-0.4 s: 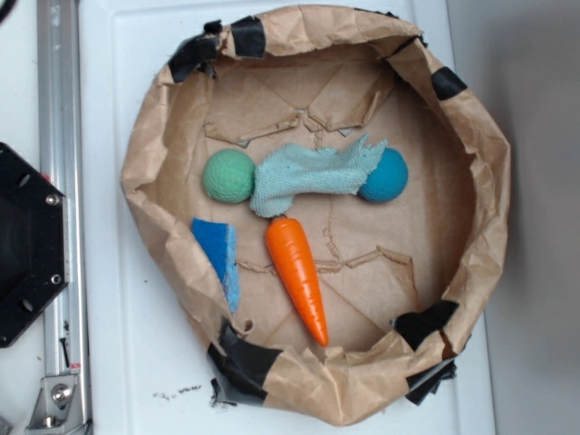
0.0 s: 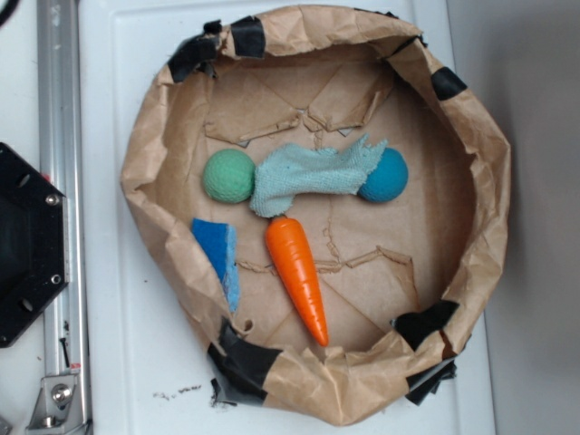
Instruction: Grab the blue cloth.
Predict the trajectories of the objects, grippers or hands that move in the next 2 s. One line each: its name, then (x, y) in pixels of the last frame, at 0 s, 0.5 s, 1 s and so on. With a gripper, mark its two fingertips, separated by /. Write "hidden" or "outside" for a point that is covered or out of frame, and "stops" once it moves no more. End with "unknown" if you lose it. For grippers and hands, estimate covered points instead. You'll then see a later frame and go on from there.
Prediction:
orange toy carrot: (295, 275) (295, 275) (326, 255) (385, 215) (383, 222)
black robot gripper: outside (250, 256)/(247, 134) (371, 236)/(363, 134) (346, 207)/(344, 146) (372, 207)/(364, 136)

